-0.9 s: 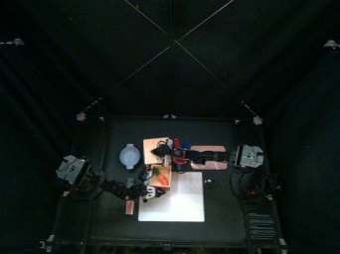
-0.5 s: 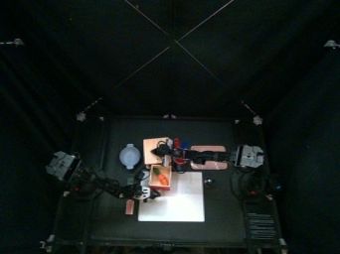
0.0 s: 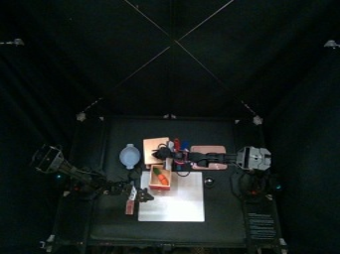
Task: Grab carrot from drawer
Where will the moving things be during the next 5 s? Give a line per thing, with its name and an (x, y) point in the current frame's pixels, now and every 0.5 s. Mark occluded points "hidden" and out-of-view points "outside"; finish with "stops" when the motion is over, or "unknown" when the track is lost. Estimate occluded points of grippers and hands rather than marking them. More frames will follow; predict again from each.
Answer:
robot's left gripper: (148, 197) (140, 187) (135, 176) (135, 176) (134, 174) (134, 171) (134, 161) (132, 156) stops
robot's right gripper: (155, 158) (164, 166) (182, 172) (184, 173) (184, 172) (175, 172) (167, 165) (162, 170) (162, 173) stops

